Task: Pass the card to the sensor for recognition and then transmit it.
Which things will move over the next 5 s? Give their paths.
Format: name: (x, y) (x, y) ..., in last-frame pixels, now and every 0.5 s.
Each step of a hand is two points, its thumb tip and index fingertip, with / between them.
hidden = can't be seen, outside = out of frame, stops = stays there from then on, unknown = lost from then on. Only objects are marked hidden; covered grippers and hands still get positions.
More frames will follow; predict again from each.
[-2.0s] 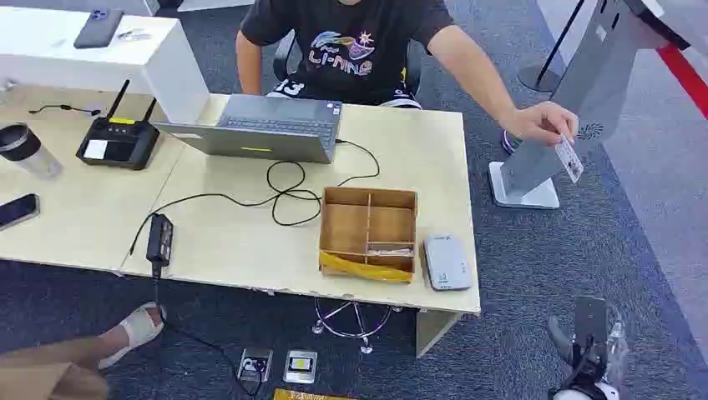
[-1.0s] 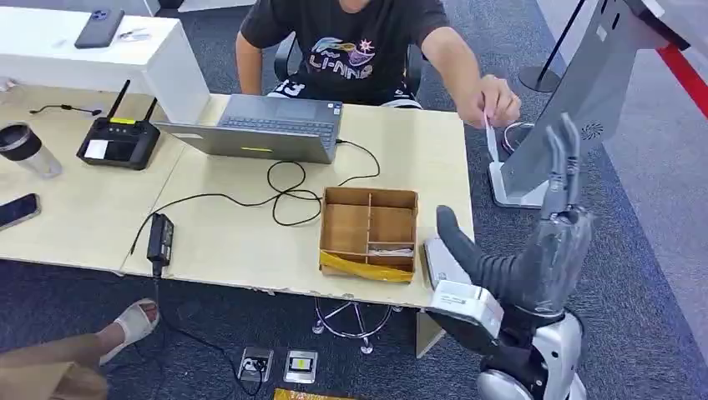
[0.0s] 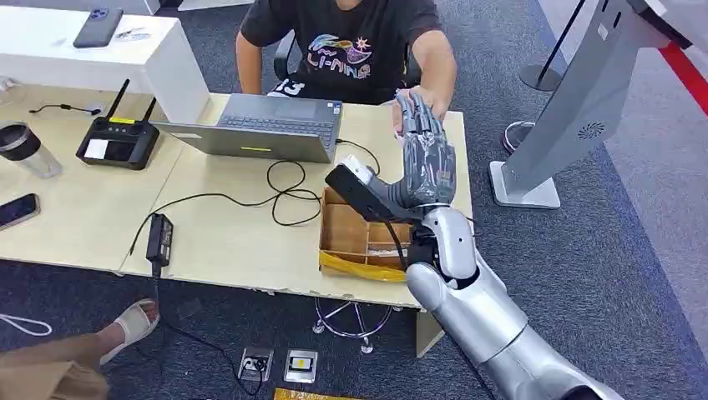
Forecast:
white ID card: (405, 144) (400, 158) (396, 173) (411, 174) (432, 171) (448, 172) (449, 188) (449, 203) (447, 219) (442, 236) (441, 245)
robot hand: (370, 170)/(399, 95) (377, 176)/(409, 103) (385, 181)/(418, 111) (405, 181)/(430, 127) (430, 178)/(442, 146) (449, 180)/(451, 164) (448, 195)/(448, 181) (447, 210)/(444, 198) (443, 225)/(441, 214) (435, 240)/(437, 229) (431, 246)/(440, 239)
human hand on the right: (398, 130)/(409, 133) (390, 142)/(400, 146) (381, 153)/(390, 159) (390, 158)/(400, 165) (402, 160)/(414, 169) (412, 164)/(424, 173) (412, 170)/(422, 176) (411, 176)/(420, 178) (410, 181)/(419, 181) stops
human hand on the left: outside outside outside outside outside outside outside outside (42, 332)/(58, 336) (47, 345)/(68, 348) (44, 357)/(74, 358)

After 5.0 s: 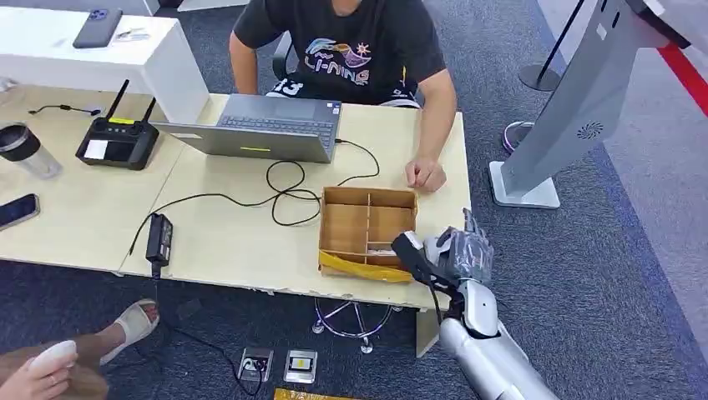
white ID card: (441, 245) (440, 250) (447, 251) (447, 251) (446, 229) (434, 171) (420, 134) (426, 135) hidden hidden hidden
robot hand: (431, 246)/(440, 239) (445, 257)/(448, 245) (449, 261)/(452, 248) (450, 261)/(452, 248) (448, 239)/(447, 223) (435, 182)/(427, 161) (421, 144)/(413, 122) (425, 143)/(422, 122) (419, 149)/(427, 100) (408, 166)/(414, 97) (420, 190)/(435, 120)
human hand on the right: (410, 183)/(419, 183) (409, 183)/(418, 183) (409, 185)/(418, 185) (409, 185)/(418, 185) (409, 183)/(418, 185) (400, 157)/(411, 172) (393, 123)/(401, 151) (409, 128)/(405, 148) (426, 128)/(429, 140) (431, 135)/(444, 143) (436, 149)/(451, 154)
human hand on the left: (44, 357)/(74, 358) (53, 377)/(84, 379) (53, 383)/(86, 385) (51, 381)/(85, 382) outside outside outside outside outside outside outside

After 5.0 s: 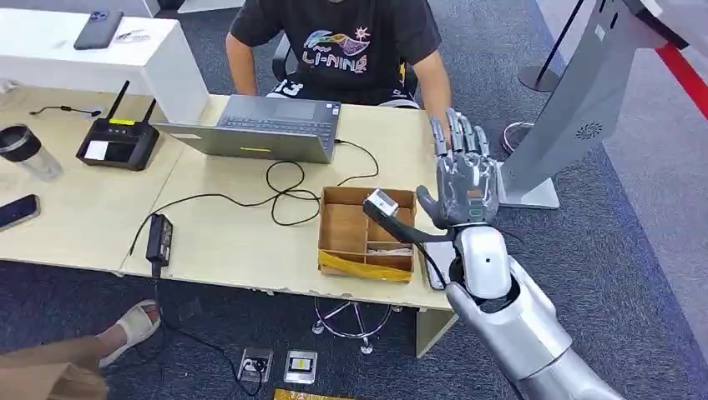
white ID card: hidden (447, 157) (447, 147) (446, 160) (441, 170) (440, 173) (443, 173) stops
robot hand: (420, 190)/(435, 120) (542, 256)/(612, 185) (592, 285)/(683, 252) (587, 314)/(668, 296) outside outside outside (533, 368)/(594, 365) (555, 300)/(644, 281) (477, 270)/(519, 201) (366, 283)/(378, 202)
human hand on the right: (436, 149)/(451, 154) (438, 151)/(457, 155) (435, 147)/(451, 155) (432, 159)/(458, 165) (399, 167)/(419, 183) (390, 168)/(406, 189) (412, 167)/(431, 183) (434, 165)/(455, 178) (442, 164)/(465, 175) stops

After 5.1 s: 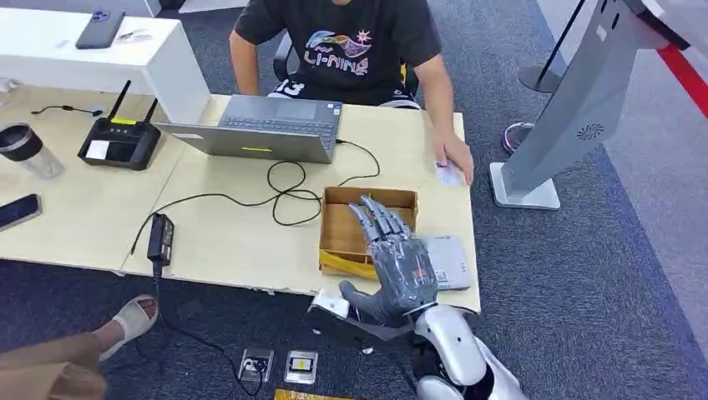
small key card: hidden hidden (389, 253) (389, 253) (389, 253) (389, 253) (390, 253) (391, 250) (394, 243) (398, 234) (409, 185)
robot hand: (344, 286)/(352, 206) (342, 288)/(348, 215) (358, 272)/(370, 198) (371, 258)/(381, 193) (375, 262)/(382, 198) (378, 260)/(385, 208) (382, 253)/(386, 225) (388, 256)/(386, 243) (391, 248)/(387, 236) (392, 237)/(389, 223) (402, 182)/(394, 169)
human hand on the right: (442, 164)/(465, 175) (442, 164)/(465, 175) (441, 164)/(465, 175) (441, 165)/(465, 175) (441, 165)/(465, 175) (440, 165)/(465, 175) (440, 165)/(465, 175) (440, 165)/(465, 175) (440, 165)/(465, 175) (440, 165)/(467, 175) (413, 133)/(428, 150)

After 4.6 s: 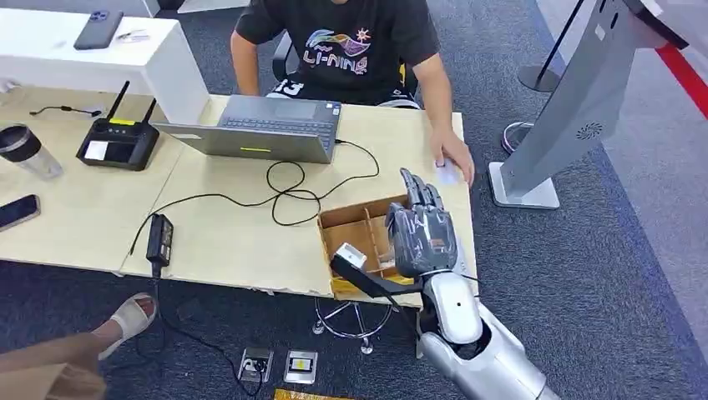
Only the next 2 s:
small key card: (398, 232) (412, 173) (413, 130) (393, 114) (382, 104)
robot hand: (393, 235)/(389, 220) (404, 168)/(395, 156) (403, 125)/(396, 110) (386, 117)/(391, 90) (375, 113)/(387, 77)
human hand on the right: (440, 165)/(467, 175) (406, 125)/(418, 144) (383, 99)/(389, 121) (379, 96)/(387, 110) (376, 94)/(386, 104)

